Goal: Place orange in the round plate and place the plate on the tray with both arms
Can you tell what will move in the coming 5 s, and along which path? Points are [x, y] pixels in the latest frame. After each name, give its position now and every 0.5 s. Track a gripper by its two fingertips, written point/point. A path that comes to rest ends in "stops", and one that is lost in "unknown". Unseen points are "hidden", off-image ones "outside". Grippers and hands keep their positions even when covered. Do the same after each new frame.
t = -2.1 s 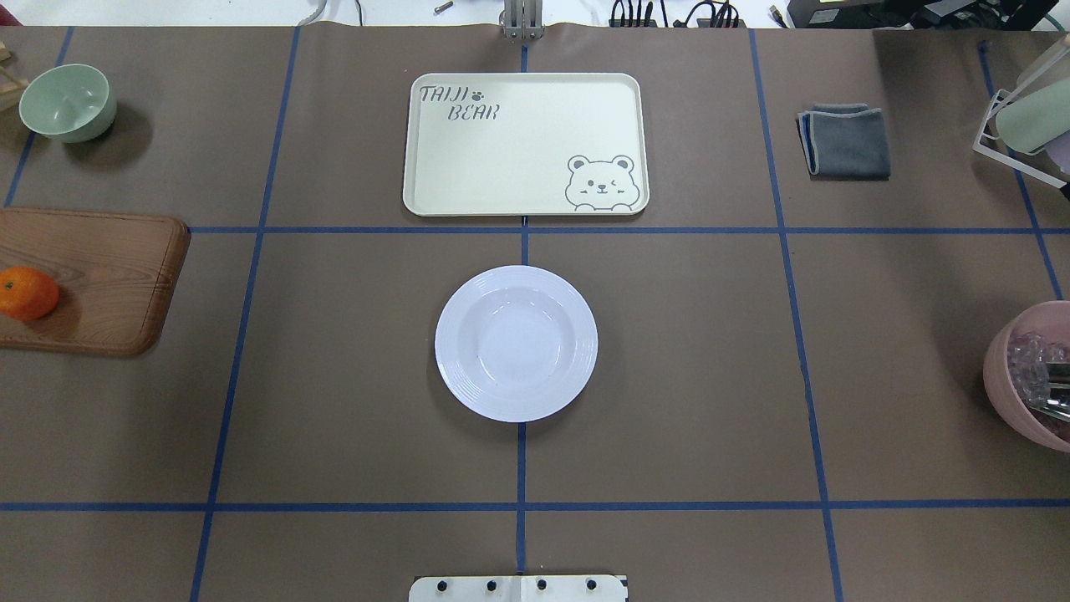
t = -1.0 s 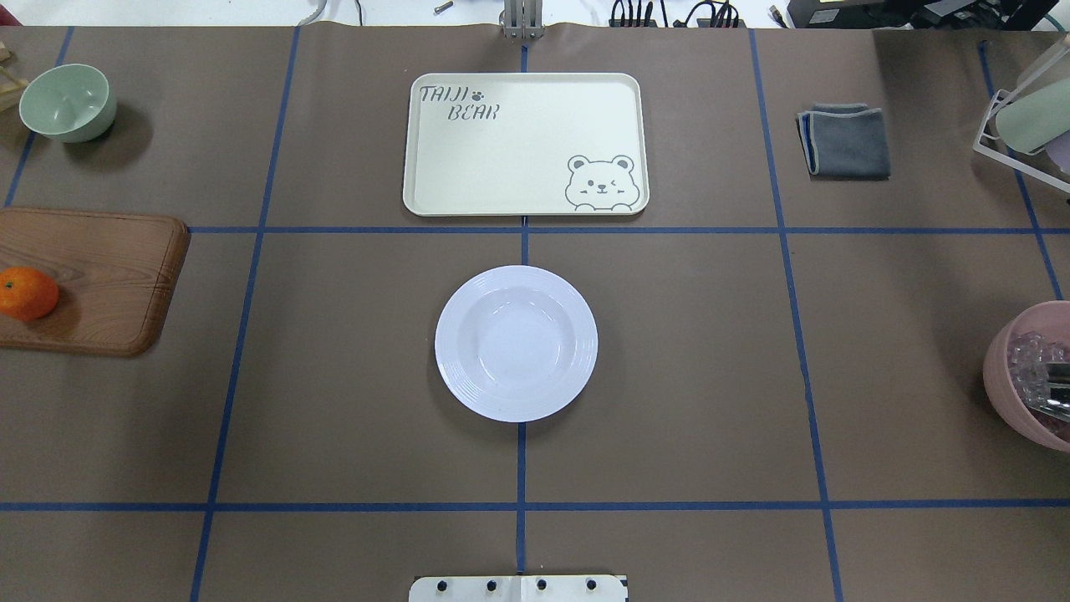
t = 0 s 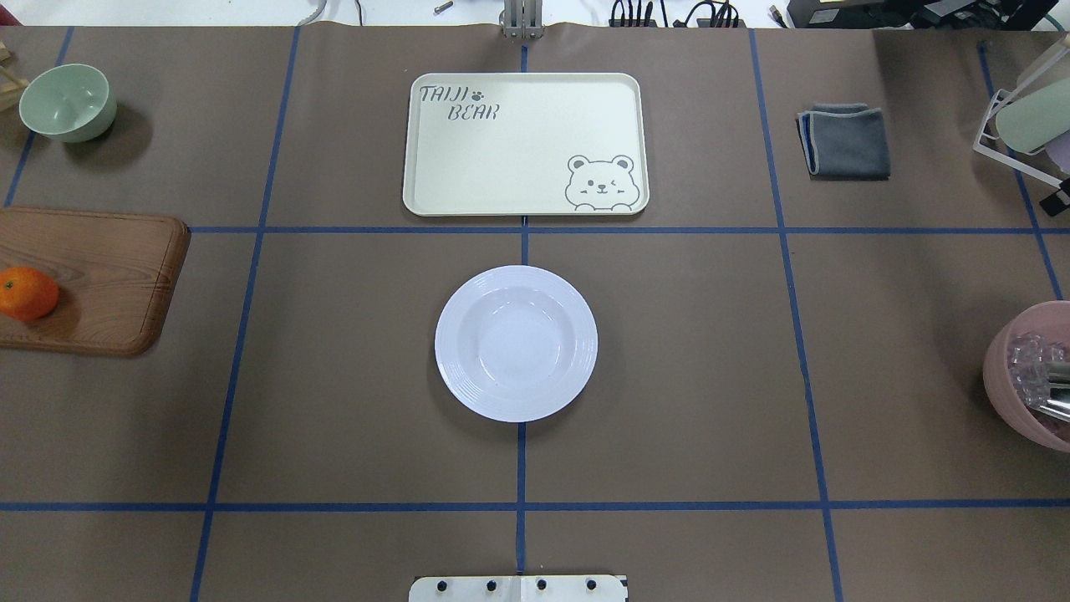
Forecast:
orange: [25, 293] [25, 293] [25, 293] [25, 293] [25, 293] [26, 293] [28, 294] [111, 275] [259, 261] [461, 286] [520, 346]
robot's left gripper: outside outside outside/[33, 265] outside/[43, 273] outside/[46, 280] outside/[52, 284] [4, 282]/[53, 289] [56, 268]/[100, 270] [254, 262]/[298, 250] [449, 286]/[496, 270] [493, 341]/[539, 329]
robot's right gripper: [1048, 209]/outside [1034, 215]/outside [1015, 227]/[1060, 203] [1007, 232]/[1051, 208] [996, 225]/[1041, 204] [993, 221]/[1038, 200] [992, 220]/[1038, 199] [990, 216]/[1035, 194] [984, 209]/[1031, 189] [974, 200]/[1022, 182] [970, 200]/[1018, 183]

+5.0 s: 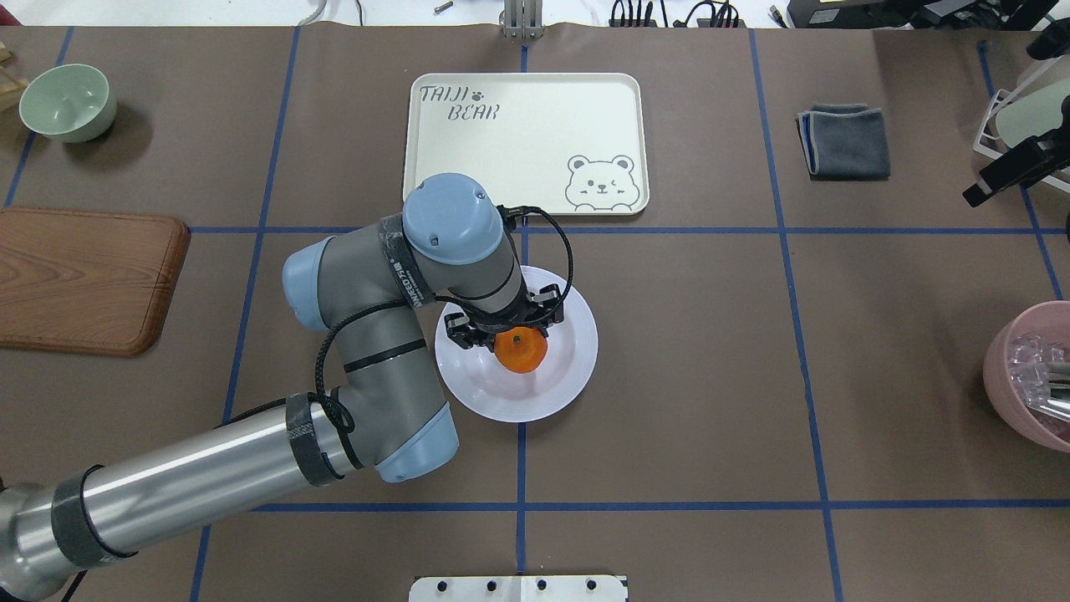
orange: [520, 346] [521, 348] [522, 344] [522, 343] [522, 343] [521, 343] [519, 342] [517, 342] [514, 341] [512, 340] [501, 328]
white round plate: [515, 343] [515, 343] [515, 343] [515, 343] [515, 343] [515, 343] [512, 342] [510, 342] [508, 341] [505, 340] [494, 331]
robot's left gripper: [493, 341]/[539, 329] [493, 346]/[540, 334] [486, 332]/[545, 317] [431, 301]/[491, 281] [359, 259]/[417, 242] [303, 235]/[361, 220] [299, 234]/[357, 218] stops
robot's right gripper: [970, 200]/[1018, 183] [964, 205]/[1013, 187] [942, 209]/[992, 192] [818, 239]/[870, 232] [636, 299]/[691, 310] [555, 330]/[603, 357] [558, 329]/[603, 360] [558, 331]/[591, 358] [554, 333]/[583, 359] [551, 339]/[578, 365] [550, 343]/[568, 361]

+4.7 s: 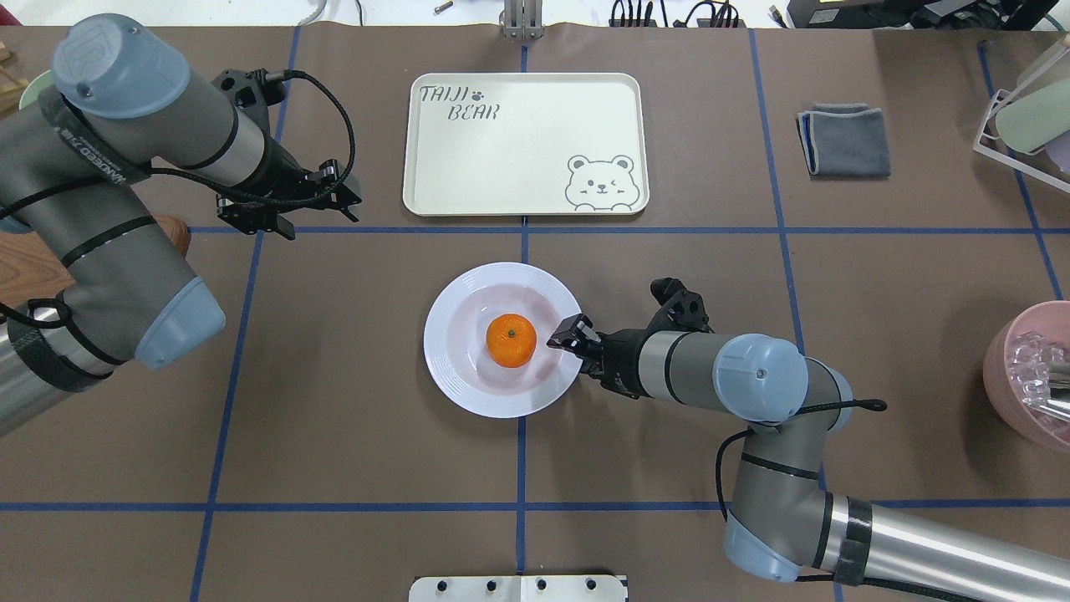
orange: [510, 339] [494, 319] [482, 295] [470, 270] [466, 236] [487, 180] [509, 135] [511, 112] stops
white round plate: [503, 339] [487, 325] [482, 304] [479, 283] [481, 252] [496, 195] [514, 148] [514, 127] stops
robot's left gripper: [295, 231]/[354, 216] [294, 232]/[353, 216] [292, 232]/[350, 216] [292, 232]/[350, 216] [290, 229]/[348, 213] [265, 216]/[324, 198] [221, 229]/[282, 210] [212, 227]/[274, 207] [211, 230]/[273, 210] [215, 232]/[276, 213] [188, 233]/[251, 222]
robot's right gripper: [550, 340]/[576, 365] [547, 342]/[555, 350] [536, 305]/[538, 308] [535, 291]/[536, 294] [537, 262]/[538, 265] [544, 214]/[545, 216] [556, 161]/[557, 164] [549, 151]/[550, 154] [552, 155]/[556, 177] [585, 219]/[602, 270] [675, 176]/[713, 213]

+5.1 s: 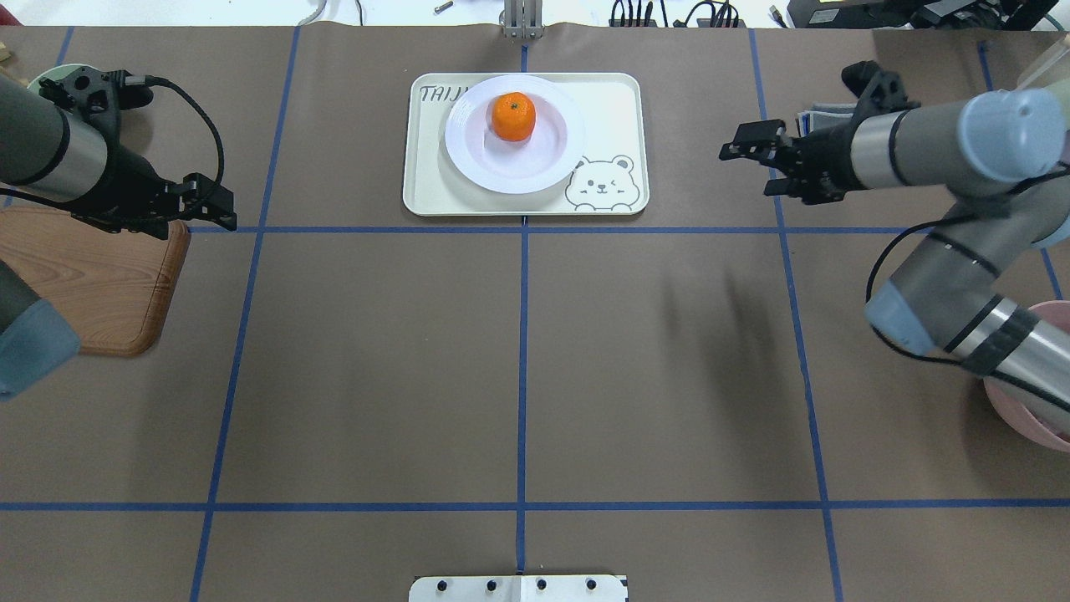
robot's left gripper: [169, 230]/[232, 222] [52, 202]/[120, 206] outside/[10, 189] outside outside outside outside outside outside outside outside
robot's right gripper: [720, 156]/[761, 188] [861, 123]/[915, 129] [990, 128]/[1045, 122] [1046, 128]/outside [1039, 131]/outside [1006, 148]/[1062, 130] [984, 155]/[1038, 136] [976, 152]/[1030, 132] [1003, 158]/[1059, 139] [1019, 158]/outside [1018, 155]/outside

